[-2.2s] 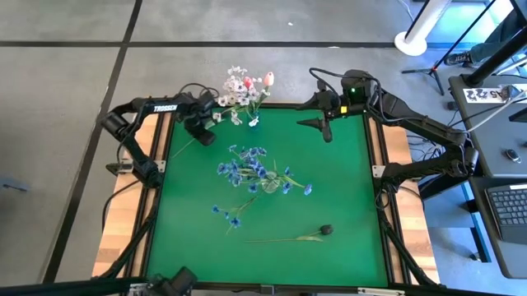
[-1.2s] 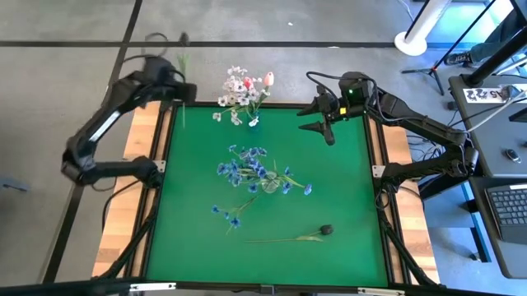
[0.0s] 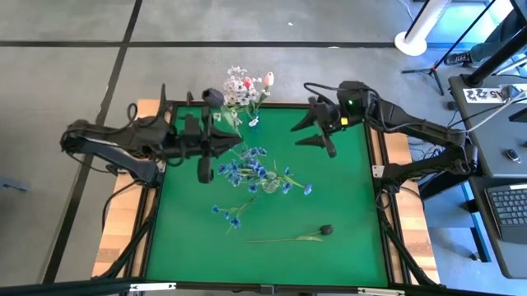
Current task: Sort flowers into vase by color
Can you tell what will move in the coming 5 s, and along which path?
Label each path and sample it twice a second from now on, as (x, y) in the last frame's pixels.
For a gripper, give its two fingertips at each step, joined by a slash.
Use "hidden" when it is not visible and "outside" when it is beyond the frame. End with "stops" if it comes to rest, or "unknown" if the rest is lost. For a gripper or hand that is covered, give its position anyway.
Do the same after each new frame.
black tulip: (231, 123) (247, 127) (259, 132) (270, 136) (291, 130) (308, 123) (309, 126) (296, 139) (275, 154) (271, 155) (278, 153)
bunch of blue flowers: (253, 180) (253, 180) (253, 180) (253, 180) (253, 180) (253, 180) (253, 180) (252, 179) (251, 178) (250, 169) (252, 168)
robot's left gripper: (242, 139)/(242, 139) (260, 139)/(260, 139) (267, 145)/(267, 145) (269, 147)/(269, 147) (260, 137)/(262, 143) (221, 122)/(224, 134) (212, 128)/(216, 137) (214, 133)/(218, 142) stops
robot's right gripper: (295, 144)/(291, 132) (285, 155)/(280, 141) (270, 157)/(265, 144) (265, 153)/(265, 151) (278, 147)/(278, 147) (303, 135)/(303, 135) (300, 138)/(300, 138) (285, 147)/(285, 147) (269, 167)/(269, 167) (267, 168)/(267, 168) (271, 165)/(271, 165)

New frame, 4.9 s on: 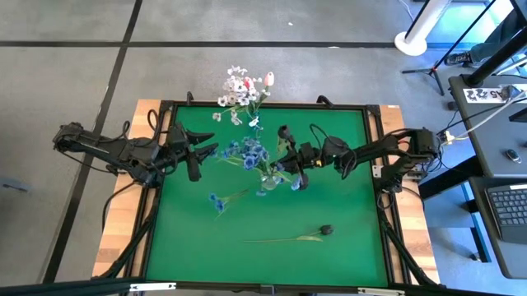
black tulip: (278, 153) (275, 155) (275, 157) (268, 159) (267, 166) (267, 171) stops
robot's left gripper: (214, 135)/(218, 144) (214, 135)/(218, 144) (215, 137)/(218, 146) (215, 137)/(218, 146) (215, 137)/(218, 146) (215, 137)/(218, 146) (210, 133)/(213, 142) (209, 158)/(205, 171) (233, 200)/(232, 209) (238, 209)/(237, 218) (250, 221)/(250, 230)
robot's right gripper: (271, 165)/(271, 165) (269, 163)/(269, 163) (270, 162)/(270, 162) (270, 165)/(270, 165) (273, 173)/(272, 167) (293, 172)/(293, 162) (308, 213)/(304, 202) (309, 241)/(306, 231) (312, 242)/(310, 232) (311, 234)/(311, 233) (309, 230)/(309, 230)

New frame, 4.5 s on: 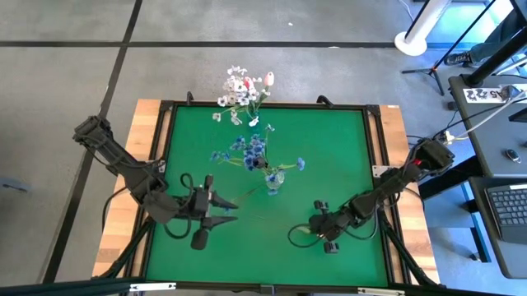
black tulip: (293, 227) (296, 230) (299, 232) (301, 238) stops
robot's left gripper: (238, 209)/(237, 218) (250, 221)/(250, 230) (272, 219)/(273, 228) (279, 217)/(280, 233) (282, 218)/(283, 228) (284, 220)/(284, 230) (287, 220)/(287, 233) (292, 225)/(292, 235) (286, 228)/(286, 237) (287, 228)/(287, 234) (288, 231)/(288, 231)
robot's right gripper: (311, 234)/(311, 233) (309, 230)/(309, 230) (305, 233)/(305, 233) (306, 239)/(306, 239) (306, 244)/(306, 244) stops

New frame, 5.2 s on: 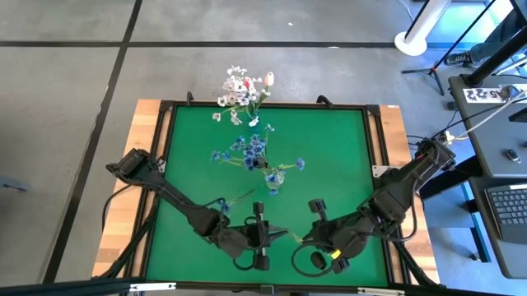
black tulip: (267, 171) (267, 171) (267, 171) (267, 171) (267, 171) (267, 170) (267, 168) (267, 166) (269, 164) (273, 164) (279, 163)
black tulip: (299, 241) (282, 236) (263, 236) (240, 239) (242, 189) (251, 169) (263, 168) (269, 167) (270, 167) (276, 170) (282, 173)
bunch of blue flowers: (254, 168) (254, 168) (254, 168) (254, 168) (254, 168) (256, 166) (258, 164) (260, 161) (261, 160) (264, 160) (271, 159)
robot's left gripper: (287, 230)/(287, 230) (282, 230)/(282, 230) (252, 230)/(252, 230) (235, 234)/(235, 234) (244, 181)/(244, 181) (257, 161)/(257, 161) (267, 168)/(267, 168) (269, 166)/(269, 166) (266, 164)/(266, 164) (272, 166)/(272, 166) (280, 172)/(280, 172)
robot's right gripper: (304, 245)/(303, 243) (315, 236)/(312, 225) (329, 224)/(326, 211) (317, 233)/(315, 222) (308, 222)/(306, 212) (298, 195)/(298, 187) (295, 187)/(294, 179) (291, 191)/(291, 184) stops

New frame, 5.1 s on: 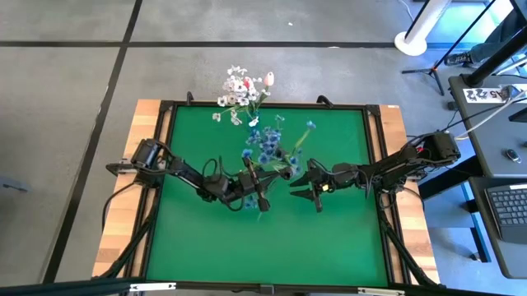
black tulip: (281, 162) (279, 162) (291, 155) stops
black tulip: (282, 173) (279, 173) (295, 169) (293, 164) (287, 194) (268, 187) (255, 190) stops
clear glass vase: (283, 172) (283, 171) (294, 166) stops
bunch of blue flowers: (273, 159) (272, 160) (280, 152) (282, 150) (280, 151) stops
robot's left gripper: (280, 172)/(280, 172) (280, 171)/(280, 171) (291, 168)/(291, 168) (291, 163)/(291, 163) (289, 160)/(292, 167) (284, 159)/(289, 167) (269, 173)/(275, 182) (249, 200)/(253, 209) (250, 190)/(254, 198) (252, 189)/(256, 196) (249, 194)/(250, 194)
robot's right gripper: (290, 193)/(289, 186) (290, 195)/(289, 188) (293, 205)/(291, 198) (294, 210)/(292, 203) (295, 212)/(292, 205) (295, 213)/(292, 206) (295, 213)/(293, 205) (297, 208)/(295, 201) stops

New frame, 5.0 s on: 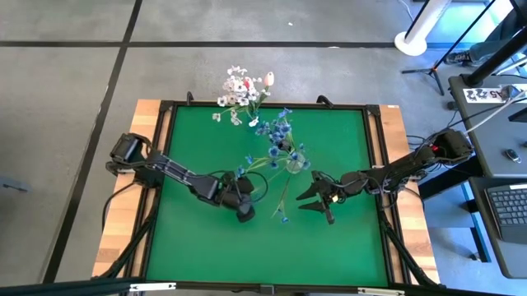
black tulip: (253, 191) (234, 203) (224, 226) (230, 231) (235, 235) (236, 235) (241, 230) (257, 209) (299, 167) (321, 131) (302, 126)
robot's left gripper: (249, 194)/(250, 194) (231, 203)/(231, 203) (210, 236)/(210, 236) (222, 243)/(222, 243) (226, 241)/(226, 241) (227, 243)/(227, 244) (229, 240)/(228, 247) (227, 216)/(226, 225) (216, 191)/(217, 199) (234, 208)/(234, 208) (247, 199)/(247, 199)
robot's right gripper: (298, 207)/(296, 200) (297, 210)/(294, 202) (289, 220)/(286, 210) (266, 236)/(263, 226) (254, 229)/(252, 221) (255, 219)/(255, 218) (263, 214)/(263, 214) (278, 205)/(278, 205) (315, 170)/(315, 170) (320, 141)/(320, 141) (313, 132)/(313, 132)

